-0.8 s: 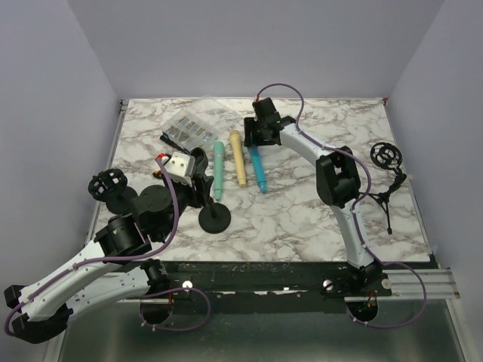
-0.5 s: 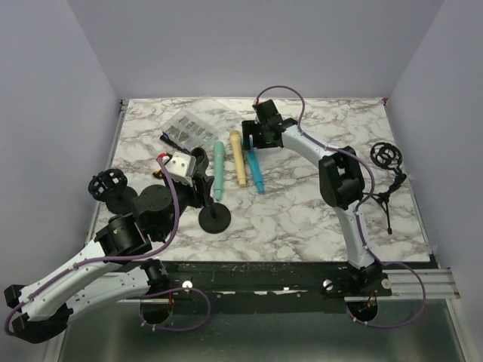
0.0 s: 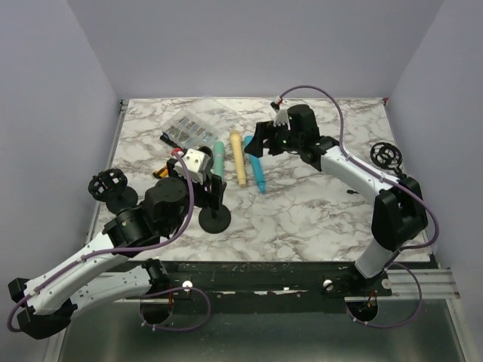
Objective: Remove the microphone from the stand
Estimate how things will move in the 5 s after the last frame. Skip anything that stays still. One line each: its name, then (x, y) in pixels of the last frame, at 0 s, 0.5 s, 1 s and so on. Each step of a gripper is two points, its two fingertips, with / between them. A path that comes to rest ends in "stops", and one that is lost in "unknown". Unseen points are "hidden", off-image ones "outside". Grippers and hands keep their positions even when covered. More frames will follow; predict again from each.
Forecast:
robot's left gripper: (198, 172)/(224, 182) (180, 162)/(212, 173) (165, 134)/(201, 148) (164, 141)/(200, 152) (168, 144)/(203, 154) (167, 143)/(202, 153) (165, 144)/(200, 153) (165, 144)/(200, 153) (168, 144)/(202, 153) (168, 145)/(202, 153) (144, 129)/(183, 135)
robot's right gripper: (245, 150)/(262, 145) (227, 168)/(237, 157) (218, 161)/(225, 163) (206, 162)/(215, 169) (198, 167)/(207, 174) (198, 167)/(204, 171) (201, 179)/(207, 182) (200, 185)/(207, 188) (204, 183)/(221, 185) (232, 167)/(254, 165) (321, 135)/(350, 133)

